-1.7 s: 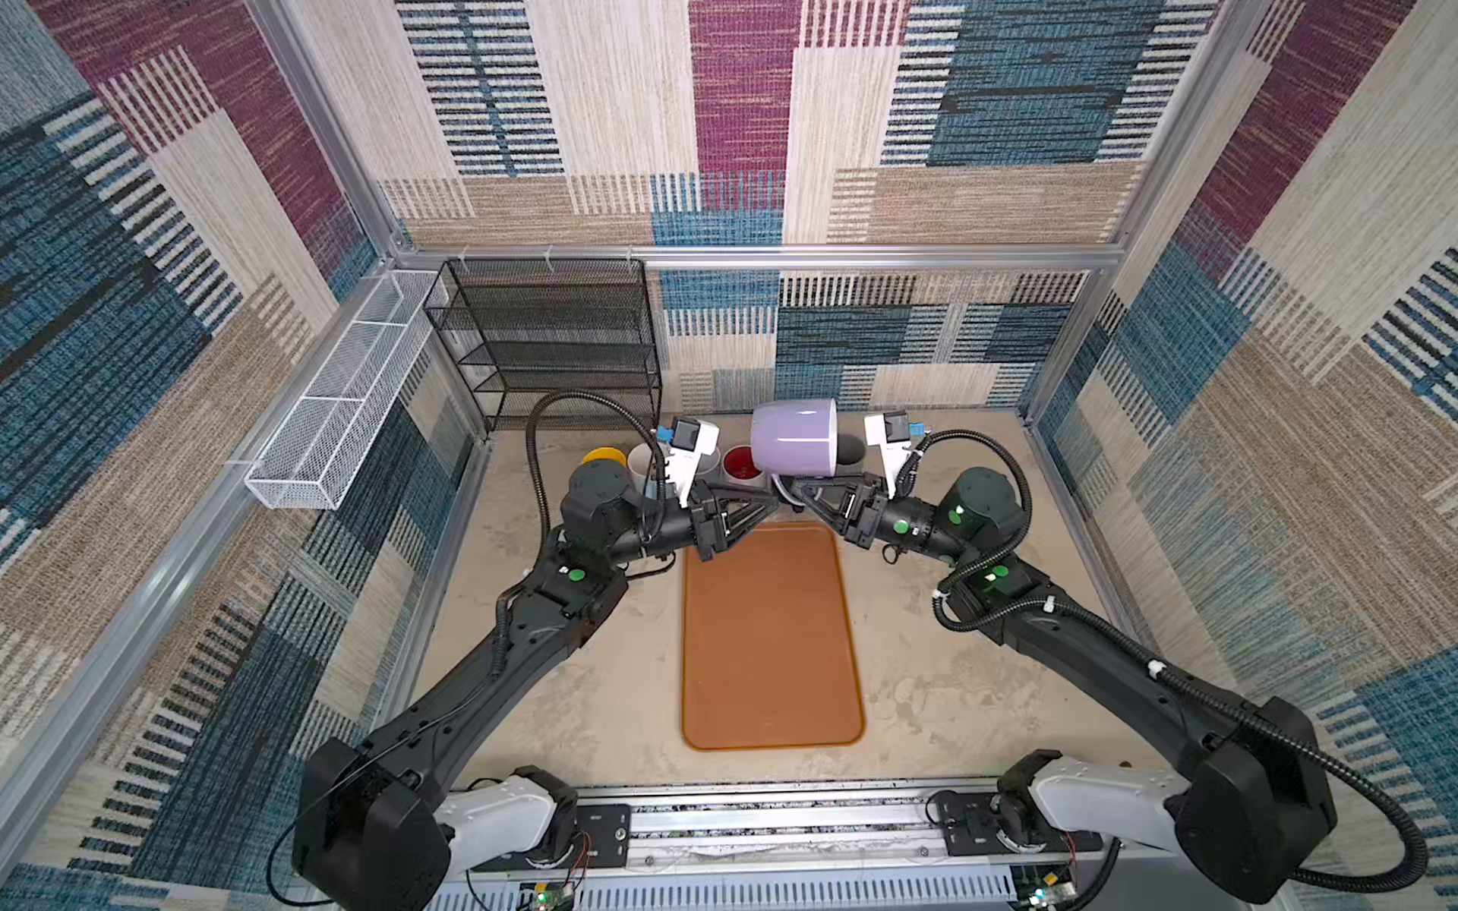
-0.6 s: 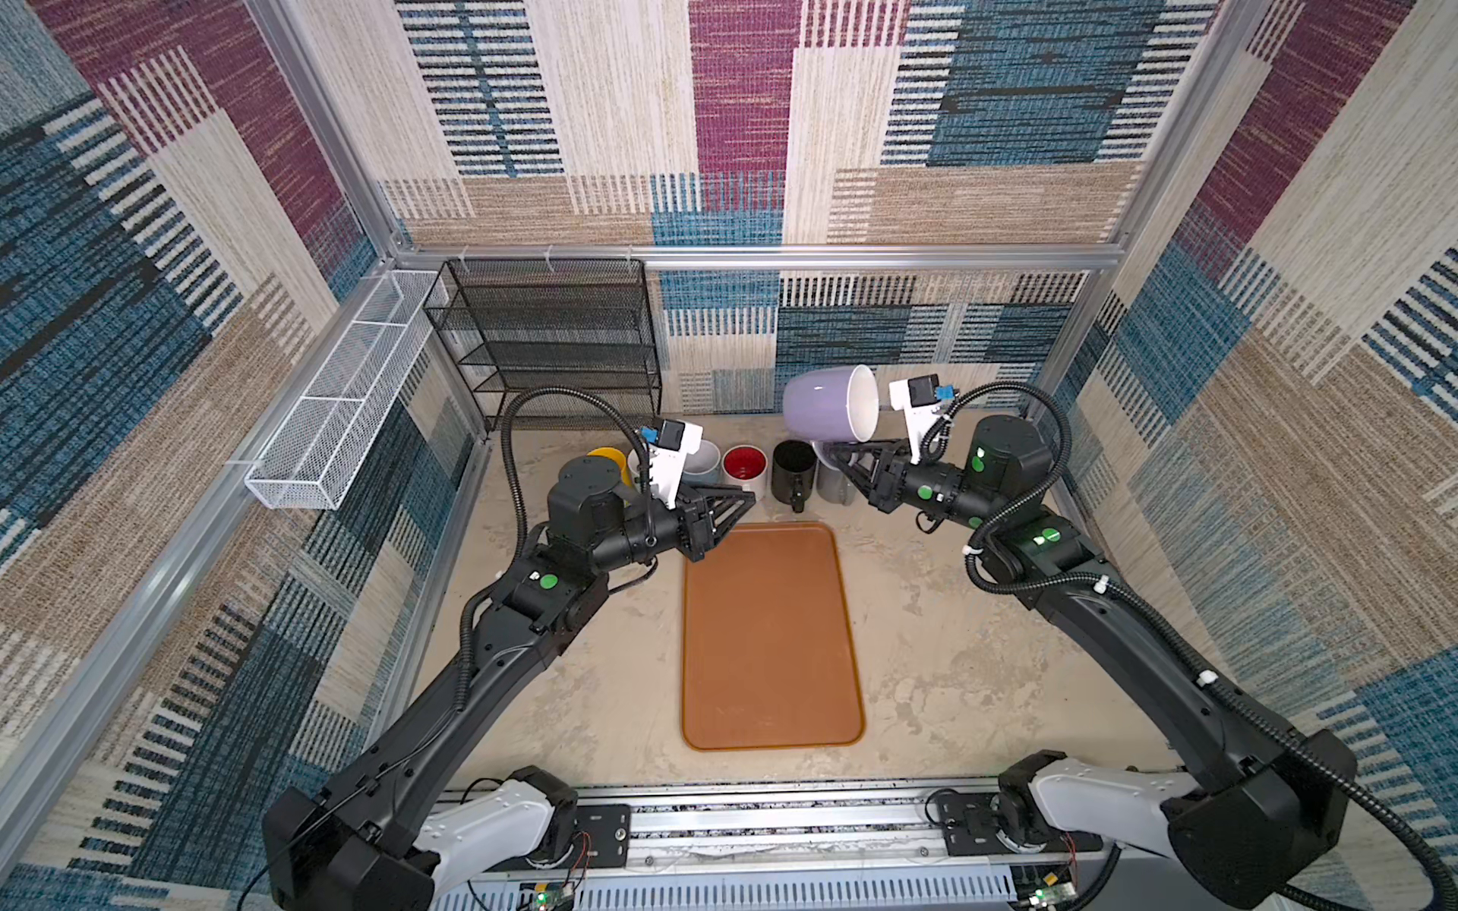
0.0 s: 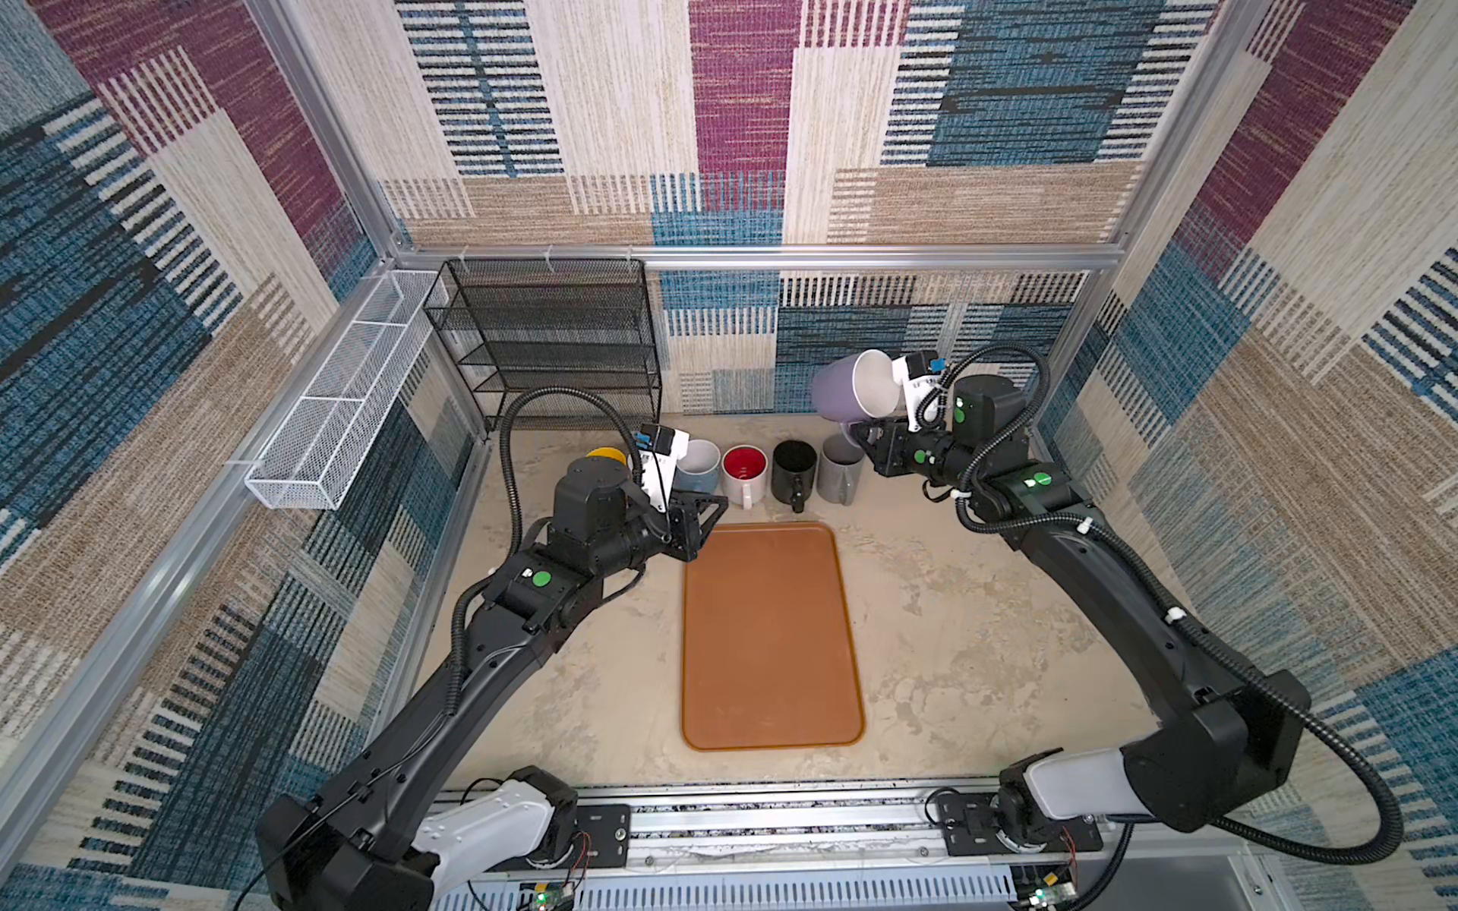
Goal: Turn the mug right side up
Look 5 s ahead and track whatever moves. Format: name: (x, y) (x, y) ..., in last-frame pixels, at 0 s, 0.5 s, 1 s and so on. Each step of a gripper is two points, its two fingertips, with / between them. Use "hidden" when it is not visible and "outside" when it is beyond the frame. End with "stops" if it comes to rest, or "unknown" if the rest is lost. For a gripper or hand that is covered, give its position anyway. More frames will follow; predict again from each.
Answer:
purple mug: (857, 389) (877, 403) (898, 417) (898, 444) (893, 465) stops
robot's right gripper: (852, 428)/(859, 428) (871, 428)/(879, 428) (898, 447)/(907, 447) (902, 473)/(911, 473) (894, 492)/(902, 492) (891, 497)/(899, 497) (890, 497)/(898, 497) (890, 494)/(898, 494) (889, 491)/(901, 491) (893, 483)/(907, 483) (901, 459)/(920, 460)

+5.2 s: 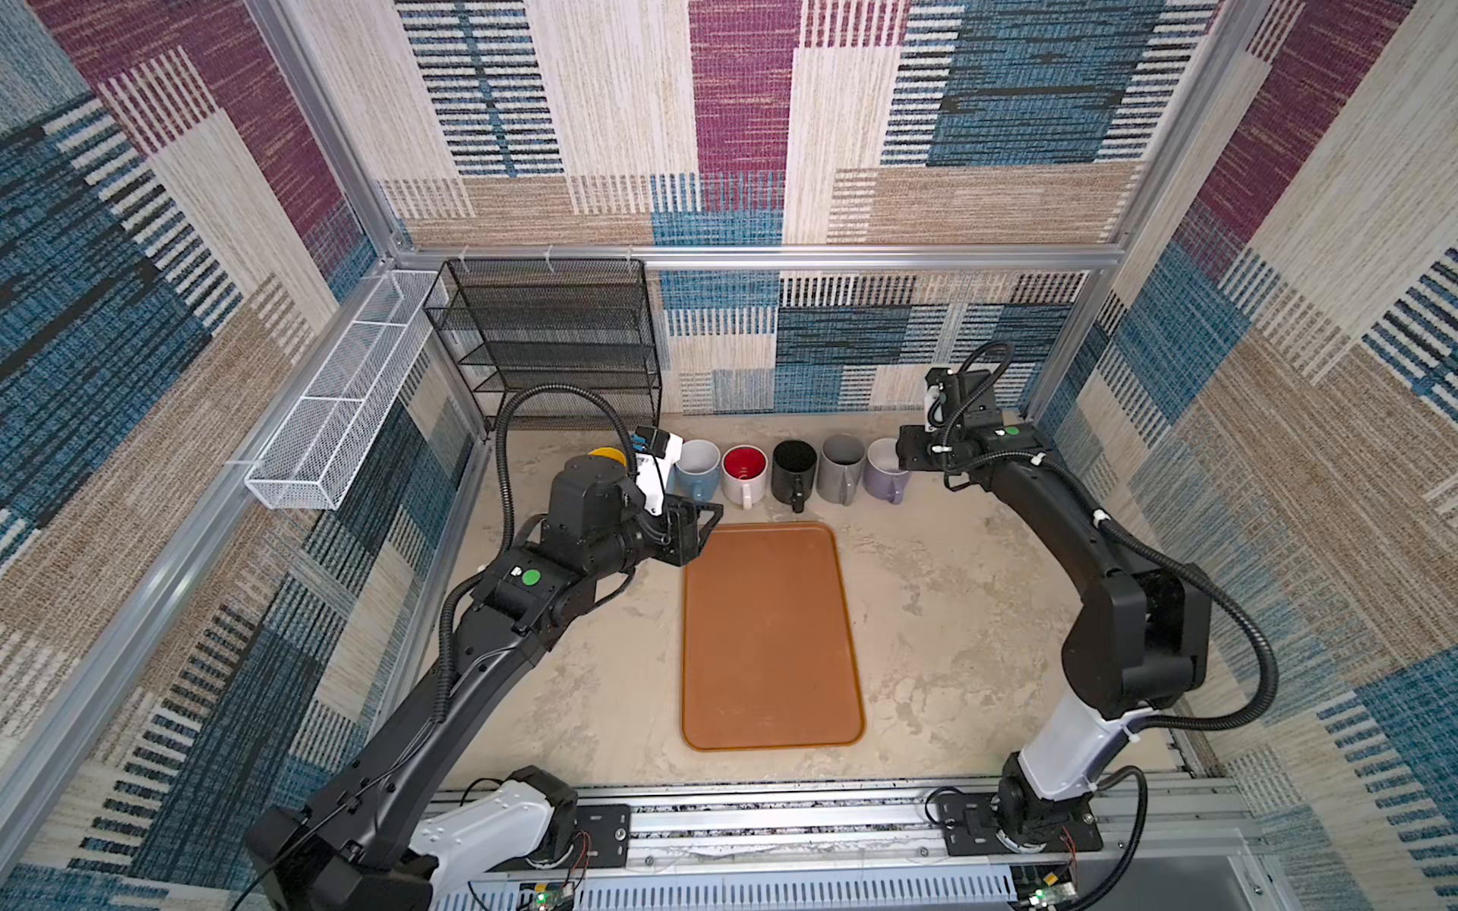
robot's left gripper: (694, 504)/(722, 511) (686, 502)/(727, 513) (675, 501)/(732, 515) (655, 506)/(714, 519) (601, 506)/(668, 515) (558, 522)/(620, 524) (533, 551)/(592, 547) (543, 560)/(600, 557) (549, 558)/(605, 556) (558, 544)/(612, 544) (558, 544)/(612, 544)
robot's right gripper: (899, 447)/(932, 448) (906, 426)/(967, 428) (923, 424)/(986, 428) (943, 428)/(1010, 432) (944, 441)/(1011, 443) (940, 440)/(1007, 441) (936, 460)/(1001, 461) (938, 471)/(1002, 473) (942, 480)/(1006, 483) (947, 486)/(1011, 489) (940, 521)/(999, 523)

